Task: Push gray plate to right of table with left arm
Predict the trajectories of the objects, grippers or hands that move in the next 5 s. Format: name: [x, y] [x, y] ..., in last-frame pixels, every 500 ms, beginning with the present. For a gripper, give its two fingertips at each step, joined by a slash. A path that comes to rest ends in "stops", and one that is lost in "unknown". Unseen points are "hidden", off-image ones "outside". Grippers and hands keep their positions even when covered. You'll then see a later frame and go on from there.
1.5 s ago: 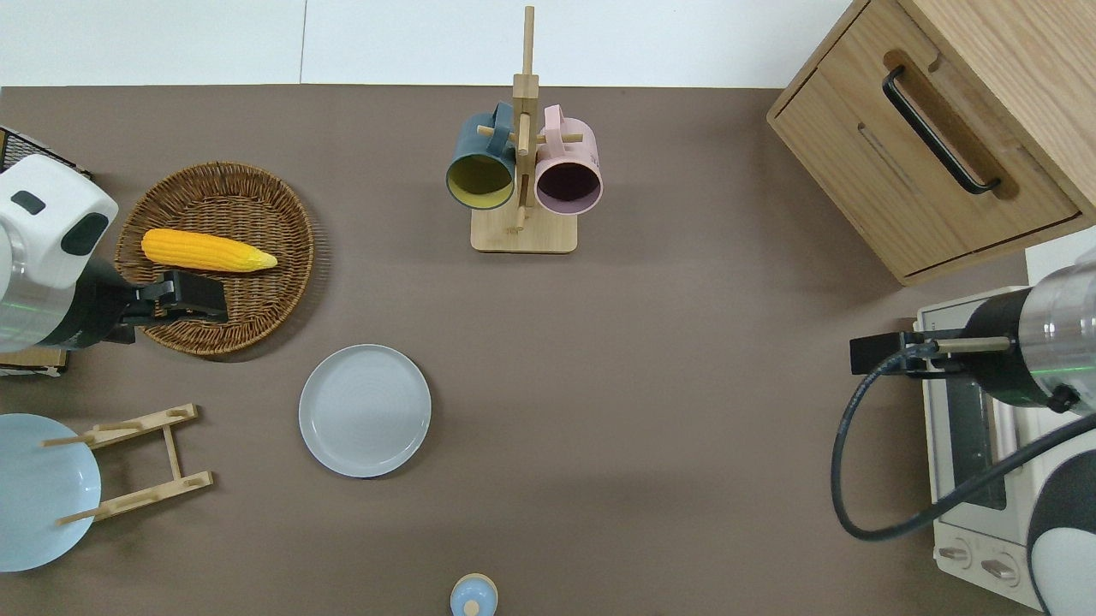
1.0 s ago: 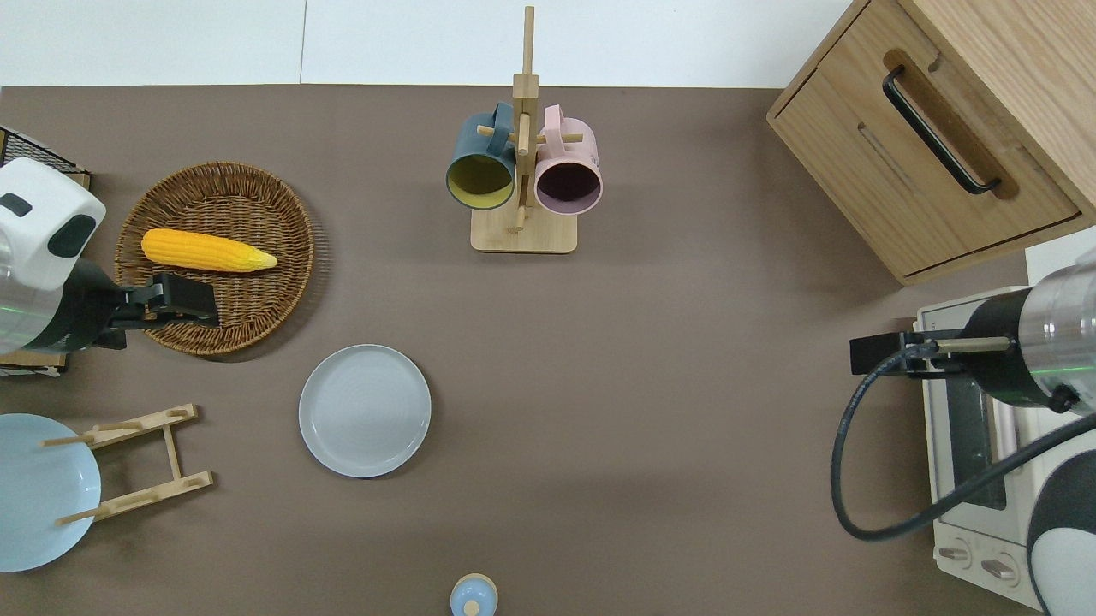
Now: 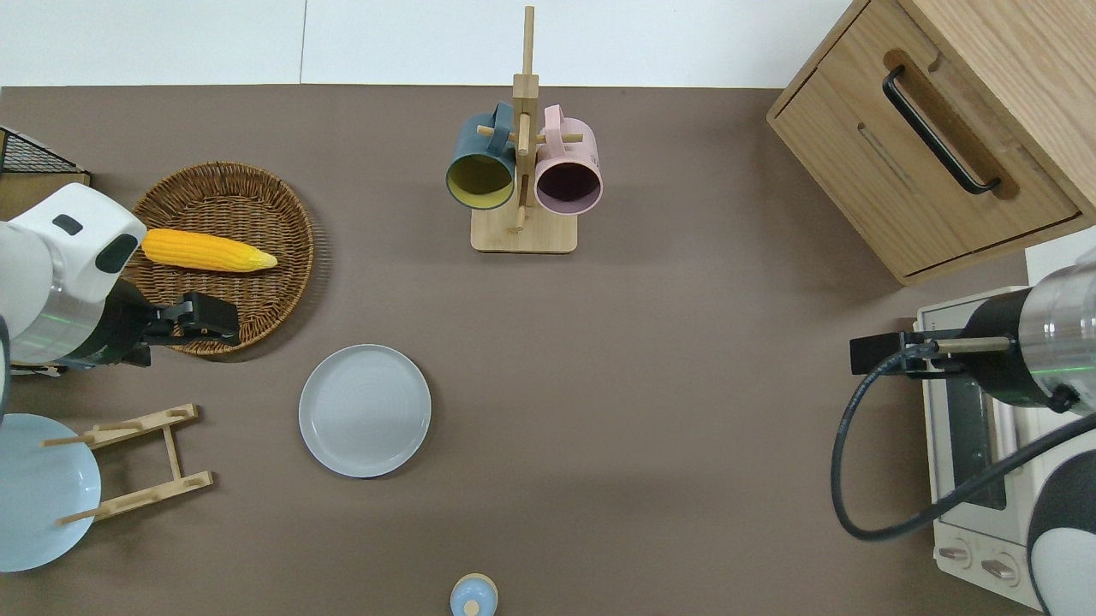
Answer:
gray plate: [365, 411] [365, 411] [365, 411] [365, 411] [365, 411] [362, 412] [362, 411] [366, 412] [385, 415] [429, 421] [476, 426]
robot's left gripper: [233, 337]/[151, 357] [271, 353]/[198, 370] [302, 388]/[236, 404] [317, 406]/[255, 421] [338, 413]/[280, 425] [333, 422]/[294, 427] [313, 423]/[306, 424] [313, 423]/[306, 424] [329, 424]/[322, 425] [373, 433]/[366, 434] [426, 443]/[418, 444]

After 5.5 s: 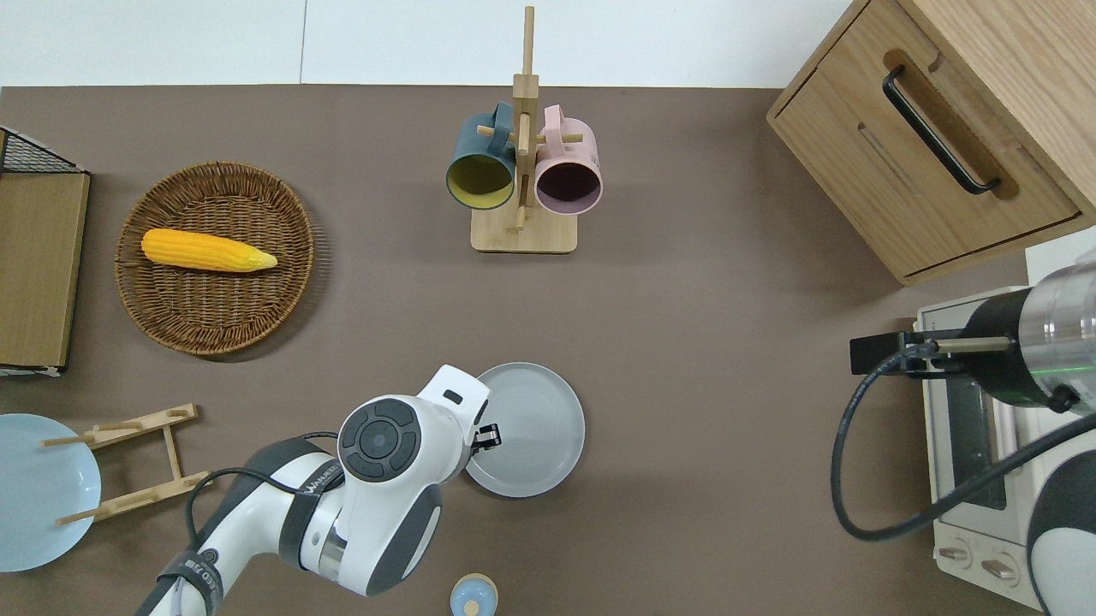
gray plate: [521, 429] [556, 434] [585, 434] [607, 427] [627, 421] [641, 418] stops
robot's left gripper: [468, 448]/[461, 450] [502, 453]/[494, 455] [535, 450]/[528, 452] [555, 447]/[548, 449] [577, 444]/[570, 447] [589, 440]/[579, 445] [600, 425]/[551, 450] [537, 406]/[482, 438] [421, 372]/[358, 396] [298, 345]/[231, 360] [236, 328]/[161, 341]

